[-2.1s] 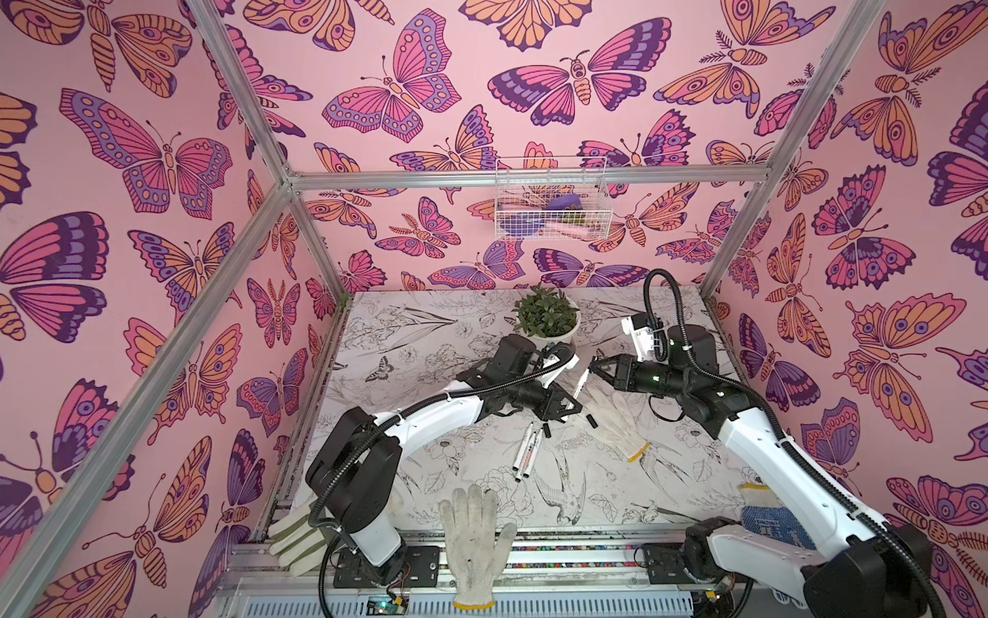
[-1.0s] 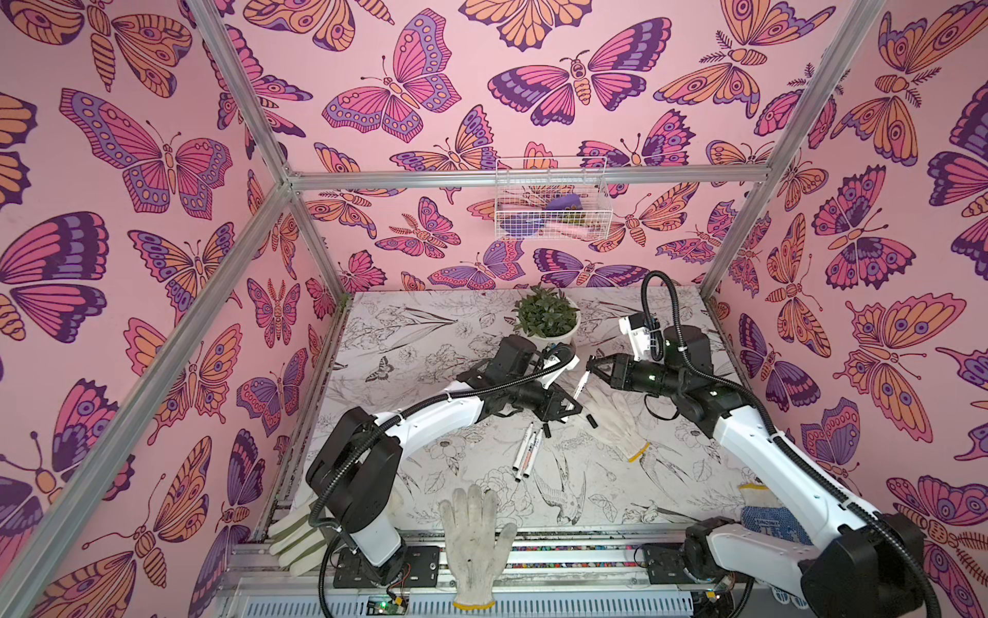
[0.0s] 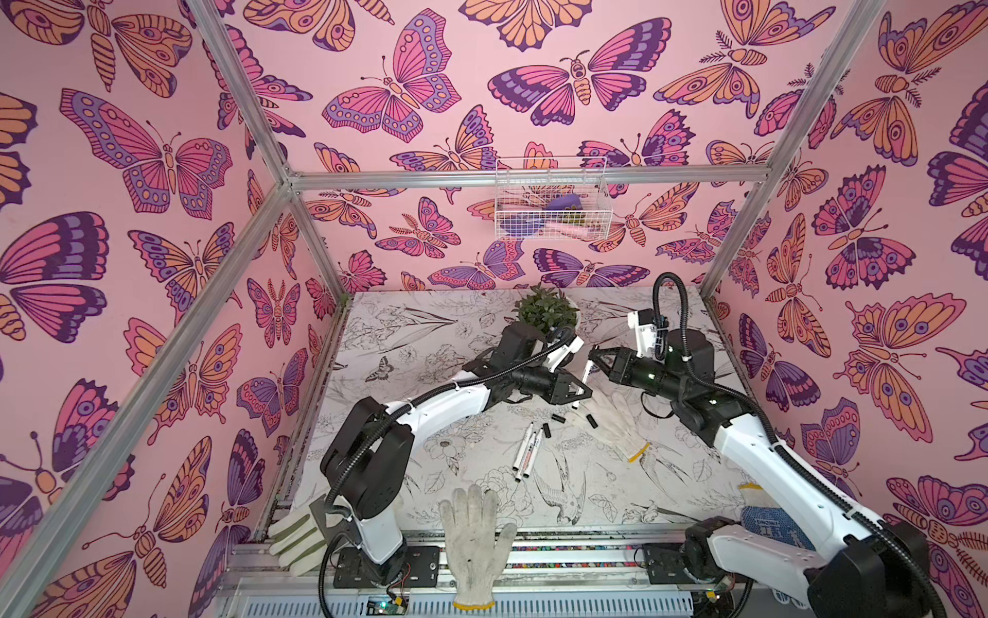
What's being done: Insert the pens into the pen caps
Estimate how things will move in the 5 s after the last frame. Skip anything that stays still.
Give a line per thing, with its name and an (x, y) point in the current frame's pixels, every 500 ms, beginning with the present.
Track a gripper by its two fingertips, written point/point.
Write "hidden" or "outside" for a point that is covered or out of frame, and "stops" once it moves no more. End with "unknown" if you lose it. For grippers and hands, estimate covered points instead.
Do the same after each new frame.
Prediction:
white marker pen: (582, 383) (578, 379) (569, 384) (561, 391) (561, 389) (560, 381) (510, 372) stops
black pen cap: (593, 352) (585, 348) (576, 353) (571, 359) (570, 359) (567, 355) (513, 348) stops
left gripper: (593, 391)/(590, 397) (588, 385)/(584, 391) (578, 391)/(573, 397) (569, 398)/(563, 404) (570, 400)/(563, 406) (567, 392)/(560, 399) (515, 383)/(508, 386) (513, 380)/(505, 383) (525, 390)/(512, 392) (533, 455)/(518, 450) (524, 458)/(515, 453)
right gripper: (590, 351)/(590, 357) (584, 347)/(584, 353) (575, 353)/(575, 360) (569, 362)/(569, 370) (571, 369)/(570, 377) (576, 376)/(574, 383) (600, 370)/(596, 378) (599, 379)/(594, 386) stops

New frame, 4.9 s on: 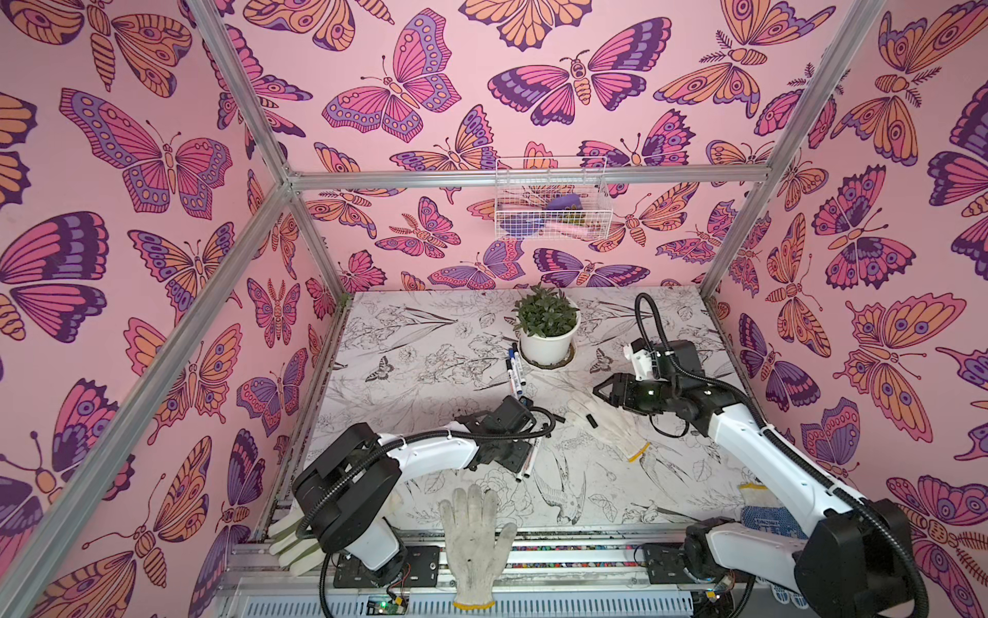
left gripper: (523, 459)/(514, 454) (527, 450)/(518, 447) (534, 437)/(526, 435) (557, 405)/(550, 408) (569, 406)/(561, 410) (574, 406)/(566, 411) (576, 405)/(568, 410) (572, 406)/(564, 411) (546, 416)/(538, 419) stops
right gripper: (596, 383)/(593, 391) (594, 385)/(590, 393) (589, 387)/(585, 394) (571, 389)/(568, 396) (577, 382)/(575, 394) (579, 380)/(577, 394) (576, 380)/(575, 391) (573, 375)/(573, 383) (586, 372)/(585, 378) (580, 413)/(582, 421) (580, 423)/(584, 432)

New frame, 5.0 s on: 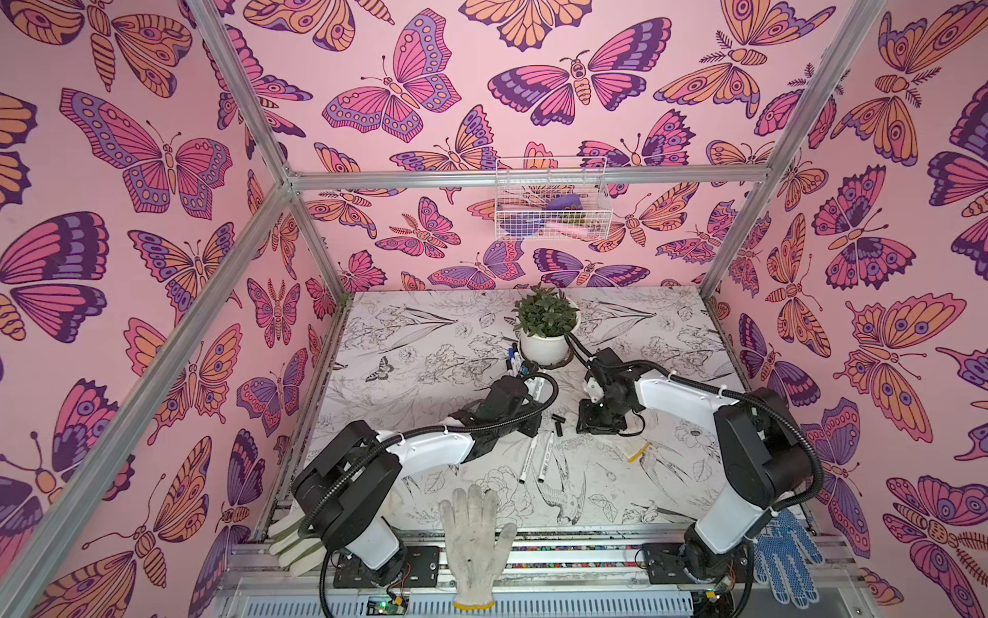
right gripper: (579, 423)/(582, 433) (597, 416)/(605, 425) (597, 415)/(603, 424) (596, 414)/(601, 423) (597, 409)/(604, 418) (597, 401)/(606, 410) (582, 385)/(589, 393) (574, 401)/(584, 411) (574, 411)/(587, 422) stops

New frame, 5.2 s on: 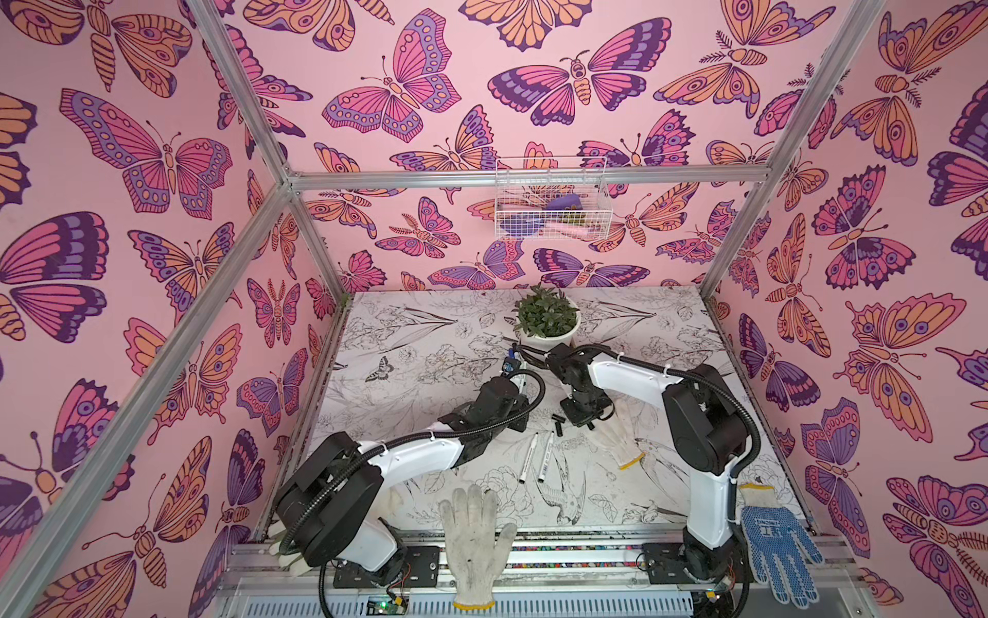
black pen cap: (590, 425) hidden hidden hidden hidden (596, 419) (590, 406) (583, 390) (579, 372) stops
white glove with yellow cuff: (605, 428) (571, 389) (609, 386) (612, 392) (607, 396) (603, 399) stops
left gripper: (526, 413)/(519, 416) (536, 423)/(528, 426) (540, 425)/(532, 428) (540, 425)/(533, 428) (541, 425)/(533, 428) (542, 425)/(534, 428) (545, 425)/(538, 428) (550, 425)/(542, 428) stops
right gripper: (571, 419)/(584, 426) (584, 380)/(588, 389) (611, 382)/(617, 391) (598, 387)/(606, 394) (593, 399)/(603, 404) (588, 412)/(600, 414) (584, 401)/(593, 405) (580, 385)/(585, 391) (577, 366)/(579, 374) stops

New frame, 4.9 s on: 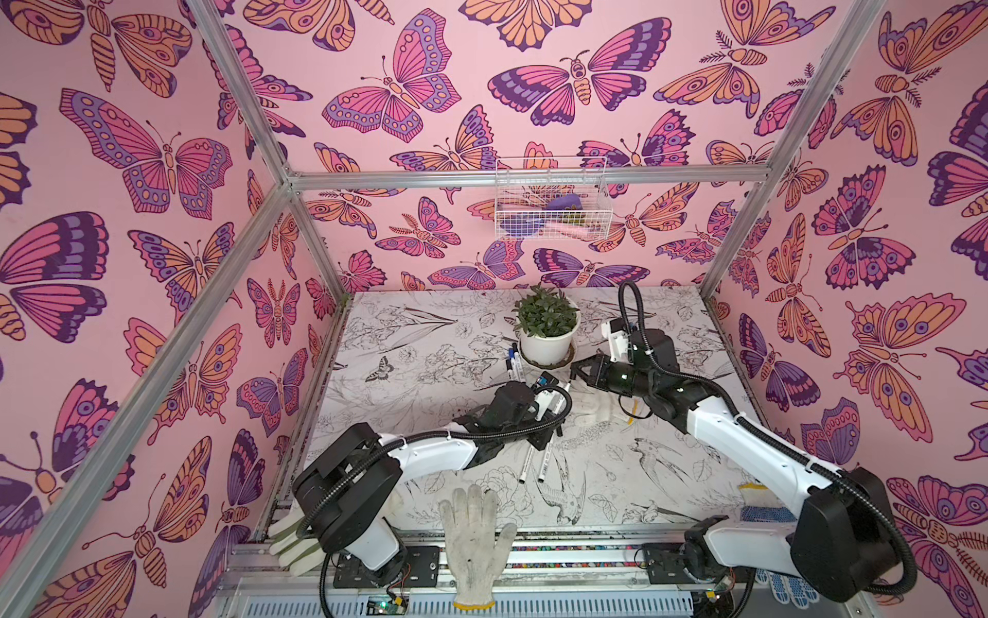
white marker pen: (556, 405) (556, 405) (557, 399) (558, 394) (559, 389) (550, 391) (541, 393) (533, 392) (527, 385) (521, 379) (517, 375)
black pen cap: (574, 372) (571, 374) (568, 368) (566, 362) (563, 357) (554, 361) (544, 365) (535, 365) (527, 358) (519, 352) (514, 348)
left gripper: (554, 423)/(546, 426) (556, 422)/(548, 425) (562, 414)/(554, 419) (567, 406)/(559, 411) (571, 397)/(563, 403) (560, 402)/(552, 407) (549, 407)/(541, 410) (540, 406)/(532, 409) (535, 396)/(527, 400) (531, 387)/(522, 390) (528, 382)/(519, 385)
right gripper: (571, 366)/(573, 374) (568, 368)/(570, 375) (565, 362)/(567, 369) (563, 357)/(565, 365) (562, 352)/(563, 360) (553, 356)/(555, 364) (544, 361)/(546, 368) (543, 366)/(545, 373) (555, 373)/(556, 380) (567, 380)/(568, 387) (574, 385)/(574, 391)

